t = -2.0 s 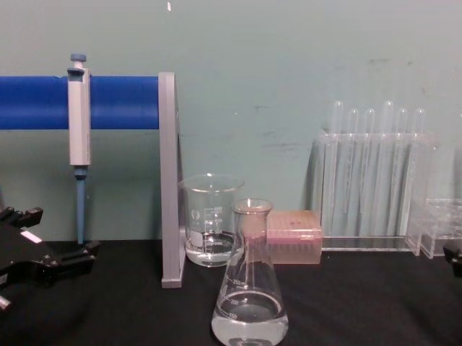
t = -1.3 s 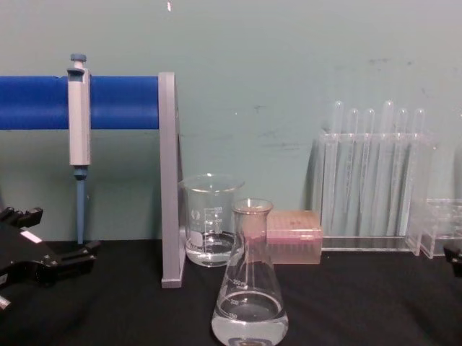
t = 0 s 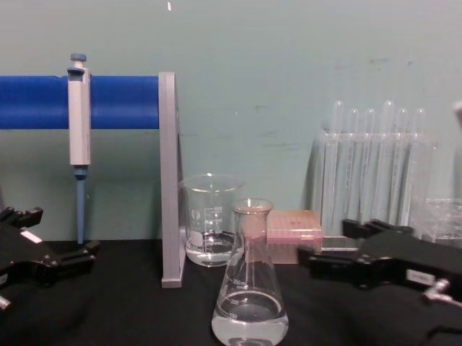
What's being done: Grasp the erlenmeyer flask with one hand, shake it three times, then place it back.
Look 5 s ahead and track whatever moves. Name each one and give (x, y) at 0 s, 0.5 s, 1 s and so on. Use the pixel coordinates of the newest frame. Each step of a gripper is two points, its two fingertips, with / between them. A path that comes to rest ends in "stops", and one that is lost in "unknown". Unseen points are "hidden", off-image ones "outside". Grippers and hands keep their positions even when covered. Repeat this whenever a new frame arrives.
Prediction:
glass Erlenmeyer flask with liquid: (250, 276) (250, 276) (250, 276) (250, 276) (252, 275) (254, 274) (263, 239) (288, 184) (309, 177) (313, 181) (299, 195)
robot's right gripper: (302, 252)/(345, 225) (244, 247)/(288, 220) (219, 236)/(263, 212) (215, 236)/(259, 212) (221, 232)/(251, 215) (227, 229)/(247, 218) (240, 191)/(261, 182) (266, 132)/(288, 124) (287, 124)/(309, 117) (292, 128)/(314, 121) (276, 141)/(298, 132)

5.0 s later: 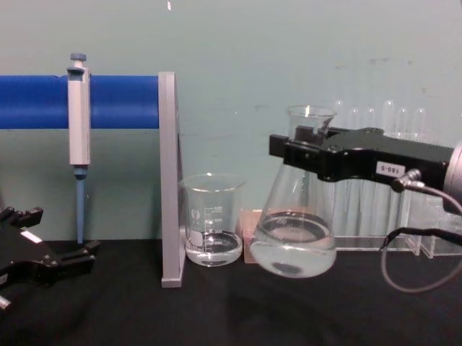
glass Erlenmeyer flask with liquid: (299, 195) (273, 226) (255, 252) (247, 271) (264, 234) (326, 203) (365, 197) (370, 199) (334, 206) (284, 222) (253, 242)
robot's right gripper: (276, 141)/(298, 132) (237, 162)/(256, 148) (219, 193)/(234, 173) (208, 208)/(221, 184) (233, 173)/(252, 158) (303, 152)/(326, 145) (346, 149)/(371, 144) (356, 151)/(381, 146) (315, 154)/(338, 148) (253, 167)/(274, 156) (220, 183)/(239, 168)

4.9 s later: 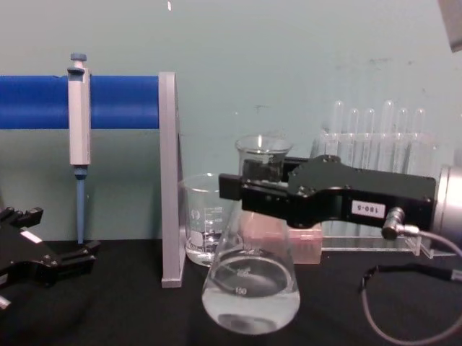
glass Erlenmeyer flask with liquid: (255, 239) (248, 255) (248, 254) (260, 237) (292, 217) (336, 204) (367, 197) (369, 200) (346, 204) (319, 214) (304, 223)
robot's right gripper: (224, 180)/(243, 165) (212, 196)/(229, 177) (213, 197)/(229, 178) (230, 178)/(248, 163) (268, 162)/(289, 152) (317, 151)/(340, 146) (355, 151)/(380, 148) (355, 153)/(380, 149) (324, 156)/(347, 150) (291, 164)/(312, 155) (277, 174)/(297, 162)

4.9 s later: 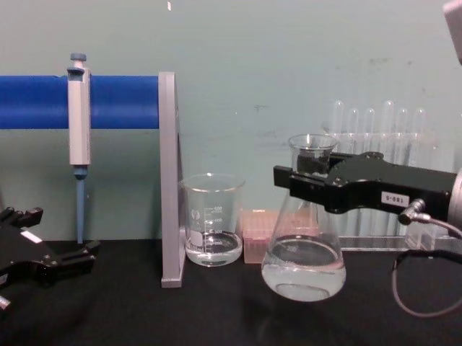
glass Erlenmeyer flask with liquid: (307, 221) (293, 231) (273, 241) (274, 252) (275, 263) (276, 275) stops
robot's right gripper: (279, 172)/(298, 160) (265, 182)/(284, 170) (245, 194)/(264, 182) (243, 211)/(261, 199) (247, 226)/(264, 213) (247, 232)/(265, 219) (249, 232)/(267, 219) (243, 239)/(273, 217) (240, 241)/(278, 213) (281, 253)/(318, 223) (316, 257)/(350, 224)

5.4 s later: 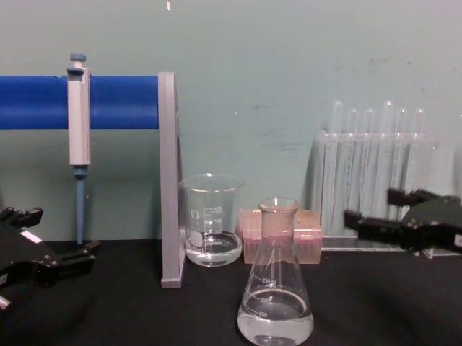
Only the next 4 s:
robot's right gripper: (348, 217)/(390, 194) (378, 241)/(429, 223) (375, 266)/(425, 246) stops

